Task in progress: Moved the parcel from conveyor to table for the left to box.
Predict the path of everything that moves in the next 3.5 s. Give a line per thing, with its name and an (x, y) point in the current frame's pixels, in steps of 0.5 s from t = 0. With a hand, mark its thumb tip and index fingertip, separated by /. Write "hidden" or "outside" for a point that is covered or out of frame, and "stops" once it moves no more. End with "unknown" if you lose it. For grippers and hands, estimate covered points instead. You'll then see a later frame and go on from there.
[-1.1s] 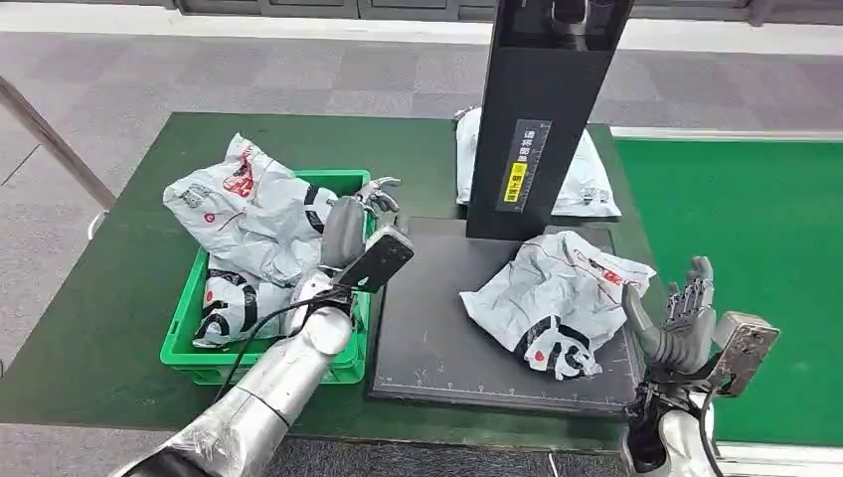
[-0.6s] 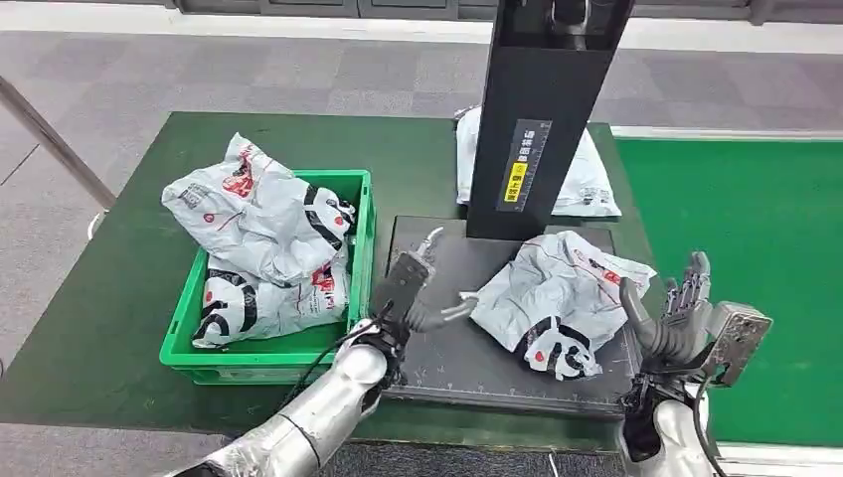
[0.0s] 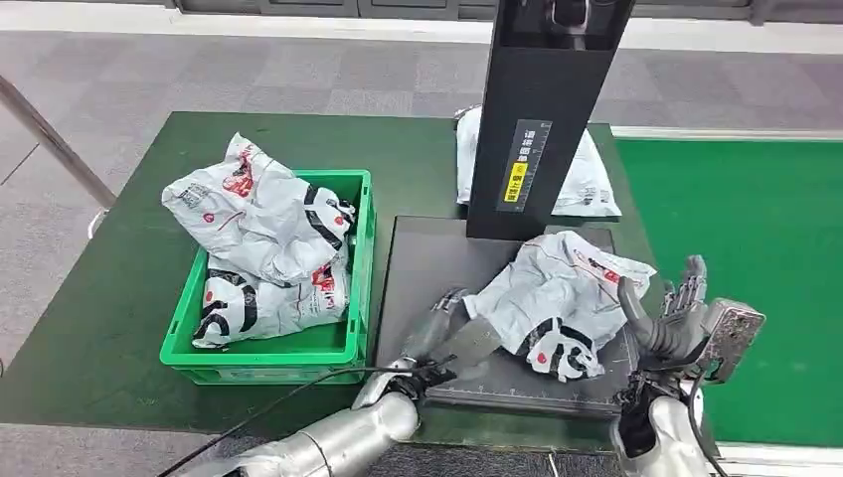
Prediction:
crumpled white printed parcel bag: (558, 304) (556, 315) (536, 315) (482, 265) (370, 225) (280, 200) (261, 207) (283, 216)
left robot hand: (491, 353)/(465, 291) (502, 358)/(495, 324) (491, 350)/(486, 328) (428, 244)/(416, 229) (322, 196)/(318, 173) (214, 178)/(208, 155) (190, 205)/(174, 166) (225, 242)/(195, 175)
right robot hand: (623, 279)/(698, 257) (612, 276)/(684, 251) (610, 274)/(681, 249) (613, 283)/(684, 261) (618, 287)/(690, 265) (628, 296)/(702, 274) (646, 303)/(721, 279) (661, 306)/(738, 283)

